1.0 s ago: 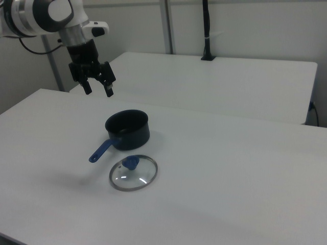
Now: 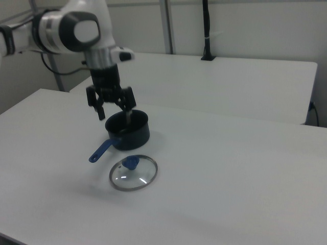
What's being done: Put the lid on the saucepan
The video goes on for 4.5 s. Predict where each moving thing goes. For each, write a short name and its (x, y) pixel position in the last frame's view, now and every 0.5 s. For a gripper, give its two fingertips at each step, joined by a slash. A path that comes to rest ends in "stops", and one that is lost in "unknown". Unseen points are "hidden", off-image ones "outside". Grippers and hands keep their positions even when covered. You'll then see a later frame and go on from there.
glass lid with blue knob: (133, 172) (133, 172) (133, 172) (135, 160) (137, 142) (138, 125) (133, 117) (127, 116) (125, 119) (126, 119)
gripper: (128, 122)/(104, 120) (136, 155)/(114, 148) (142, 168)/(123, 160) (139, 169)/(122, 161) (144, 161)/(132, 155) (149, 124)/(138, 119) (131, 114)/(121, 109) (130, 114)/(119, 110) (129, 115)/(115, 109) (134, 111)/(117, 105)

